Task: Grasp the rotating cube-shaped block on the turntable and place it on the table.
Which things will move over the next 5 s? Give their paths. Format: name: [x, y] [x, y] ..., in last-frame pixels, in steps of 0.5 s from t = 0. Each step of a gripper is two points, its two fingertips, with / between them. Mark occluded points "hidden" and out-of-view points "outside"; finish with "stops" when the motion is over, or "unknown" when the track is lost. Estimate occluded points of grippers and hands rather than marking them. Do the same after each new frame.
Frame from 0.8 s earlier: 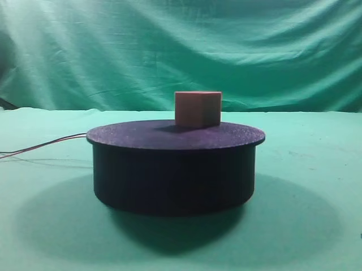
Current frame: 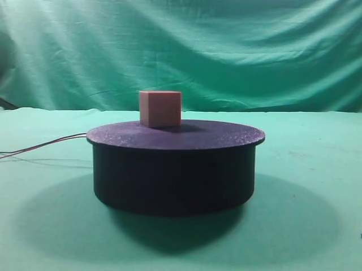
pink cube block: [160, 108] [157, 111] [154, 114] [151, 116] [181, 117] [208, 115] [220, 114] hidden hidden [359, 174] [359, 174]
black robot gripper: outside outside outside outside [270, 20]/[301, 38] [187, 66]/[254, 91] [184, 121]/[234, 113] [252, 131]/[286, 125] [326, 137]/[344, 137] [318, 120]/[329, 123] outside

